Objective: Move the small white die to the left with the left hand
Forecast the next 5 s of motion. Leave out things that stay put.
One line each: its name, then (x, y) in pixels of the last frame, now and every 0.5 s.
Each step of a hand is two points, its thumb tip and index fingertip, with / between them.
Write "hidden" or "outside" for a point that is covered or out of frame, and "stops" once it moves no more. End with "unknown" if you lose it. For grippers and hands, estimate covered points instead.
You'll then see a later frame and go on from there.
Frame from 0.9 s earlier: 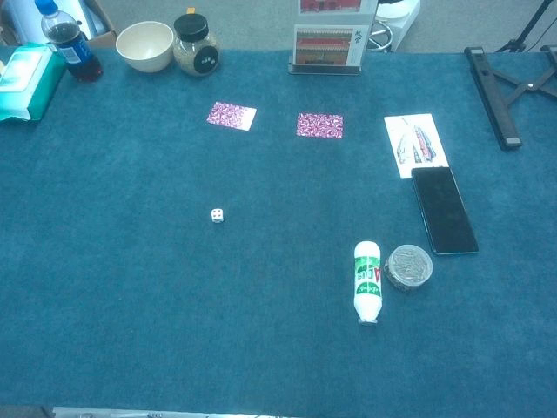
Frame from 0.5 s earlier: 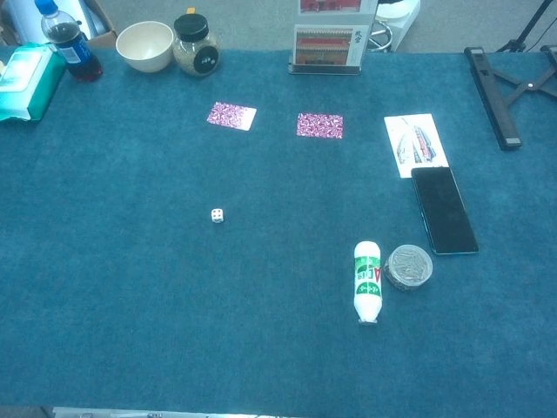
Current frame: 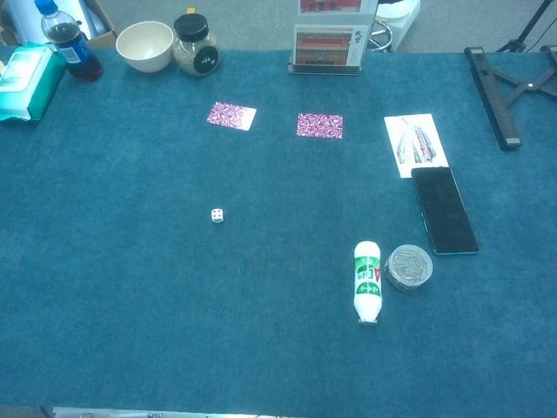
left robot hand: outside outside outside (51, 241)/(68, 192) (104, 226)/(120, 191) (144, 216)/(159, 188) (164, 211)/(177, 185) (174, 216)/(185, 190) (193, 220)/(203, 194) (205, 225)/(215, 199) (212, 227)/(221, 203)

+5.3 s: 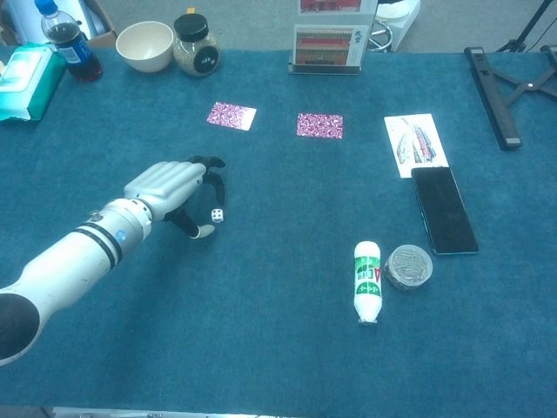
small white die: (218, 215) (218, 215) (218, 215) (218, 215) (215, 212) (207, 203) (142, 176) (90, 179) (107, 179) (135, 174) (127, 178)
left robot hand: (213, 227)/(222, 205) (212, 227)/(219, 208) (216, 224)/(220, 208) (217, 223)/(219, 208) (215, 219)/(213, 205) (207, 211)/(205, 196) (141, 184)/(138, 169) (91, 189)/(85, 172) (57, 179)/(53, 151) (8, 165)/(7, 124) outside

